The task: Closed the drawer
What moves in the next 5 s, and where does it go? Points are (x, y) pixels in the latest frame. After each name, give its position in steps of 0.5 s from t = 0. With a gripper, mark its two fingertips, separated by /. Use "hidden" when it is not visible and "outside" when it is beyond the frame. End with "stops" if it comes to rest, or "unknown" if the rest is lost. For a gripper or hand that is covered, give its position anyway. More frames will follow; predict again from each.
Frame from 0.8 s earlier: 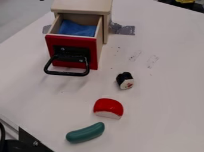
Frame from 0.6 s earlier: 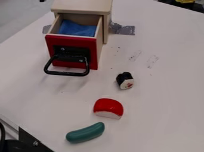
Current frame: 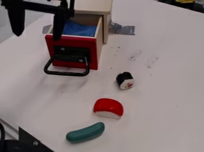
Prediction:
red-fronted wooden drawer with black handle: (75, 42) (75, 42) (75, 42) (75, 42) (75, 42) (76, 41) (79, 35) (81, 30) (83, 27) stops
black robot gripper: (18, 36)/(56, 40) (19, 70)/(54, 75) (27, 89)/(59, 93) (42, 80)/(71, 82) (50, 65)/(78, 65) (58, 60)/(83, 61) (64, 58)/(87, 58) (70, 44)/(91, 43) (72, 35)/(93, 34) (73, 28)/(97, 25) (73, 24)/(99, 20)

